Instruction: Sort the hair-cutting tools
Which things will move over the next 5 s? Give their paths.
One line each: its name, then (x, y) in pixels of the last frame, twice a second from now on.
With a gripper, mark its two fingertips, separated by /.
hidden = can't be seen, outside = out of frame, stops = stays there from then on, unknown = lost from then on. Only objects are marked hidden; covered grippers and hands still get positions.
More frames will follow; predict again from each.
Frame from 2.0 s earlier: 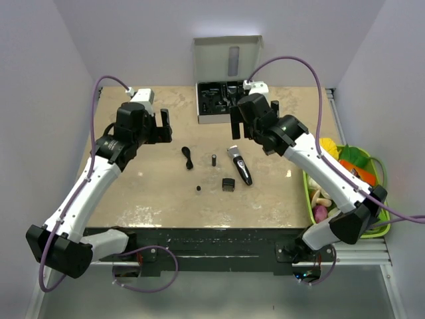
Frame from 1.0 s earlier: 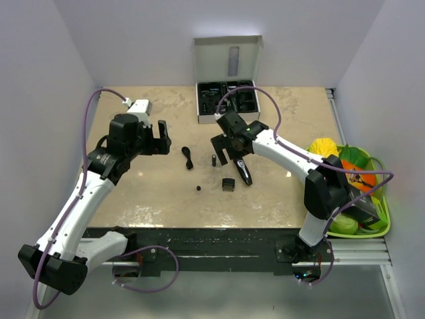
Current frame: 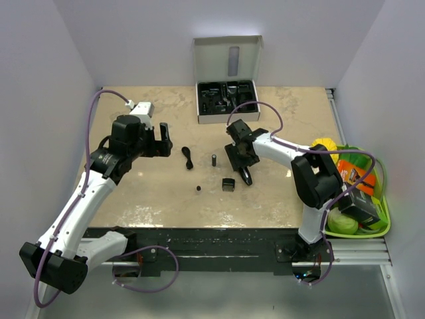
black and silver hair clipper: (240, 165) (237, 148) (236, 119) (234, 100) (233, 98) (234, 100) (234, 101) (236, 120) (236, 126) stops
white lidded box with black tray: (228, 80) (228, 80) (228, 80) (228, 80) (228, 82) (229, 85) (229, 89) (229, 104) (227, 109) (228, 109) (227, 104)
robot's right gripper: (237, 170)/(248, 165) (238, 162)/(245, 160) (229, 102)/(237, 102) (231, 102)/(238, 102) (232, 91)/(240, 91) (234, 93)/(241, 94) (233, 101)/(240, 101) (233, 119)/(240, 118) (233, 127)/(240, 127) (232, 127)/(247, 126) (229, 98)/(244, 98)

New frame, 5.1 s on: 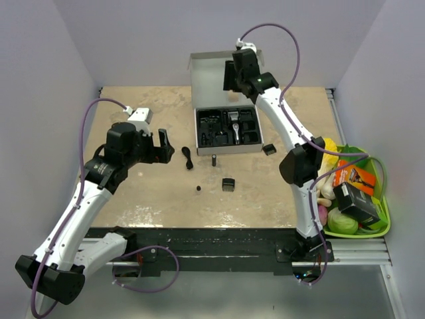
robot's left gripper: (150, 147)/(173, 149) (150, 148)/(174, 150) (151, 157)/(174, 159) (150, 156)/(173, 159) (151, 157)/(174, 160) stops
robot's right gripper: (228, 85)/(243, 85) (227, 105)/(241, 104) (223, 145)/(238, 142) (220, 172)/(232, 169) (208, 169)/(220, 167) (209, 167)/(221, 166) (208, 165)/(219, 163) (209, 161)/(215, 160) (211, 159)/(214, 158) (209, 144)/(213, 144) (225, 110)/(228, 109)

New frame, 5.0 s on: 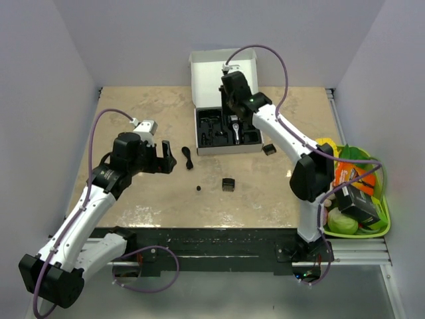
robot's right gripper: (224, 109)/(228, 108) (223, 125)/(226, 124) (226, 117)/(229, 116) (225, 119)/(228, 118) (224, 119)/(227, 118) (222, 119)/(230, 119) (226, 114)/(226, 114) (224, 110)/(224, 110) (225, 123)/(225, 123) (225, 121)/(225, 121) (225, 113)/(225, 113)

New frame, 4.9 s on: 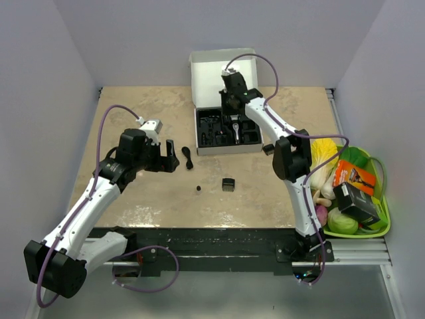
black comb guard: (228, 185) (228, 185) (228, 185) (228, 185) (228, 185) (228, 185) (228, 185) (227, 180) (222, 167) (223, 146) (221, 138)
robot's right gripper: (225, 113)/(225, 113) (224, 112)/(224, 112) (223, 117)/(223, 117) (230, 109)/(235, 109) (226, 157)/(239, 155) (231, 177)/(247, 178) (223, 182)/(238, 183) (223, 181)/(234, 182) (222, 173)/(233, 173) (221, 137)/(232, 137) (215, 136)/(225, 135)

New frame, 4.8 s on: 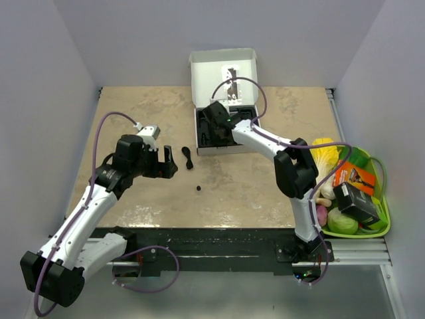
robot's right gripper: (217, 140)/(227, 138) (218, 131)/(228, 129) (216, 134)/(227, 133) (216, 134)/(228, 133) (215, 134)/(229, 133) (222, 122)/(223, 122) (222, 122)/(222, 122) (224, 134)/(224, 134) (224, 134)/(224, 134) (225, 121)/(225, 121) (231, 130)/(231, 130)

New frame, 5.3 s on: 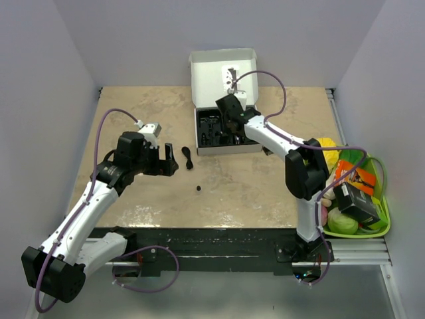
robot's right gripper: (233, 130)/(233, 130) (234, 135)/(234, 135) (231, 133)/(231, 133) (228, 131)/(228, 131) (228, 132)/(228, 132) (225, 132)/(225, 132) (225, 133)/(225, 133) (225, 134)/(225, 134) (225, 135)/(225, 135) (232, 118)/(240, 119) (271, 135)/(284, 138)

